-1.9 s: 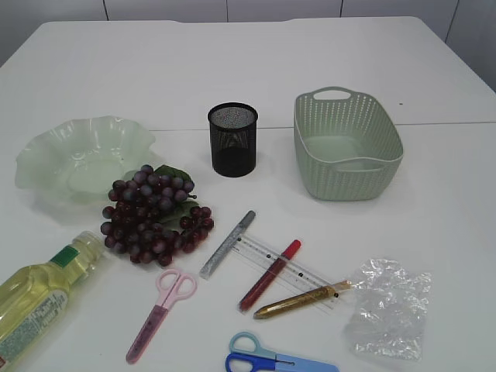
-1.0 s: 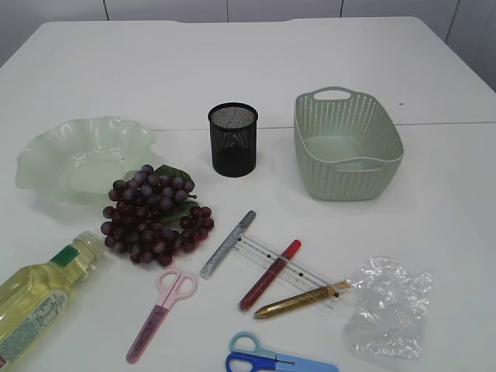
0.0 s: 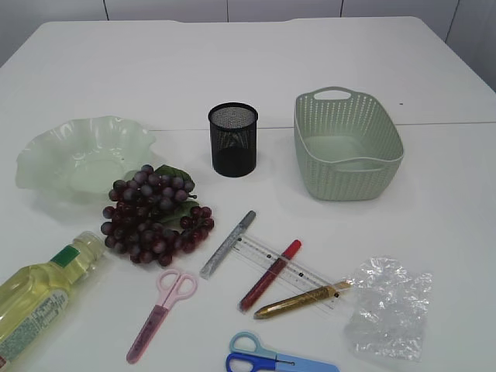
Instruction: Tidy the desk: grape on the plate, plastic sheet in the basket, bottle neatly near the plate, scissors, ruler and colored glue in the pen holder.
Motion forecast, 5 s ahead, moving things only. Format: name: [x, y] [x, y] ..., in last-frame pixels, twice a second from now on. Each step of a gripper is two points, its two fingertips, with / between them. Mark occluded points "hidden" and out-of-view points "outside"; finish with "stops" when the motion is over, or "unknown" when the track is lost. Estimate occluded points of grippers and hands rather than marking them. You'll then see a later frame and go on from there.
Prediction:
robot's left gripper: outside outside outside/[4, 183] [135, 160]/[165, 161] [126, 178]/[158, 178] [119, 200]/[162, 196] [121, 206]/[162, 204] [122, 221]/[163, 221] [137, 219]/[153, 219] [143, 221]/[145, 221] [146, 205]/[148, 205]

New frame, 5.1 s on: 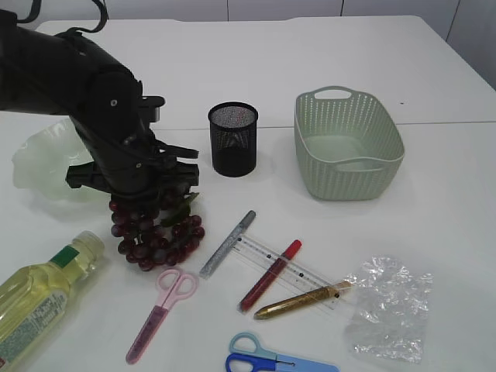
bunch of purple grapes: [153, 217] [154, 151] [111, 84] [82, 87] [82, 147] [81, 157] [81, 162] stops
robot's left gripper: [151, 204]/[153, 204] [165, 153]/[166, 153] [116, 14]/[117, 14] [63, 45]/[64, 45] [82, 118]/[88, 117] [61, 121]/[105, 117] [59, 122]/[100, 126] [22, 147]/[59, 154] outside/[10, 184] outside outside
robot's right gripper: outside outside outside outside outside outside outside [462, 208]/outside [404, 262]/[452, 248] [375, 281]/[421, 265] [367, 288]/[407, 274]

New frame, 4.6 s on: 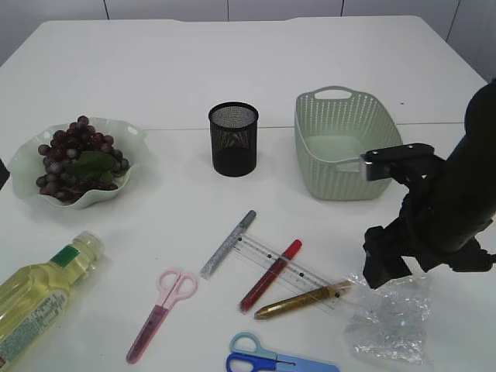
clear crumpled plastic sheet: [389, 315] [393, 318] [396, 322] [399, 326] [395, 306] [382, 219] [369, 136] [360, 118] [354, 134] [353, 144] [353, 144]
robot's right gripper: [372, 282]/[417, 266] [367, 291]/[406, 278] [383, 304]/[402, 297] [397, 297]/[401, 296] [408, 285]/[408, 285] [393, 182]/[393, 182] [393, 80]/[393, 80] [364, 69]/[364, 69] [356, 86]/[382, 80] [349, 79]/[388, 72] [367, 125]/[408, 117]

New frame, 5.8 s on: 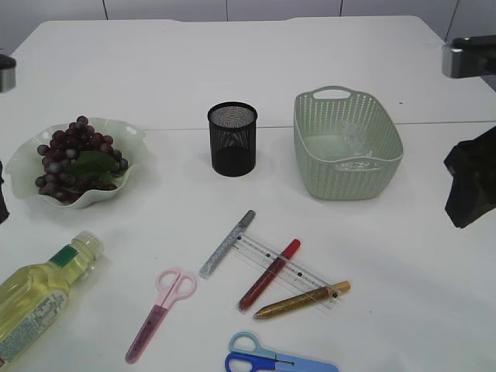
robot's left gripper: outside outside/[19, 267] outside/[24, 299] outside/[30, 306] [1, 291]/[35, 313] outside/[38, 317] [3, 294]/[41, 318] [2, 289]/[40, 313] outside/[34, 310] [2, 291]/[40, 314] [2, 304]/[37, 328]
robot's right gripper: [458, 217]/outside [461, 218]/outside [457, 214]/outside [457, 213]/outside [455, 211]/outside [451, 207]/outside stops

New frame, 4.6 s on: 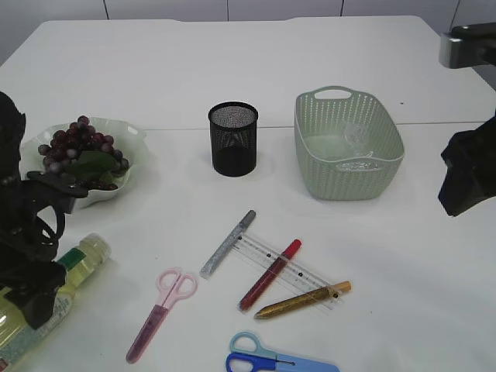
bottle of yellow liquid: [40, 305] [40, 305] [40, 305] [43, 292] [45, 239] [39, 195] [63, 161] [109, 200] [125, 200] [122, 198] [119, 197]
robot's left gripper: [2, 294]/[39, 317] [2, 308]/[38, 331] [6, 316]/[33, 334] [21, 307]/[48, 322] [34, 237]/[65, 249] [29, 202]/[63, 211] [58, 169]/[90, 174] [110, 208]/[135, 219] [121, 206]/[146, 216] [118, 202]/[145, 211] [108, 180]/[143, 192]

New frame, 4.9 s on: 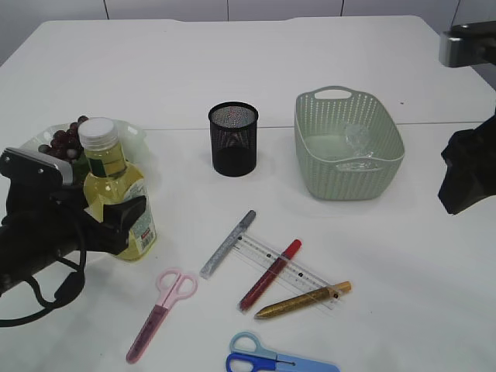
robot's left gripper: [109, 190]/[144, 201] [105, 125]/[143, 142] [38, 46]/[85, 68] outside outside outside outside outside outside outside outside
robot's right gripper: [450, 204]/outside [440, 190]/[488, 177] [438, 191]/[485, 178] [437, 191]/[485, 178] [438, 191]/[485, 178] [392, 229]/[427, 199] [310, 328]/[328, 279] [276, 367]/[288, 316] outside/[282, 329] outside/[276, 330] outside/[275, 334]

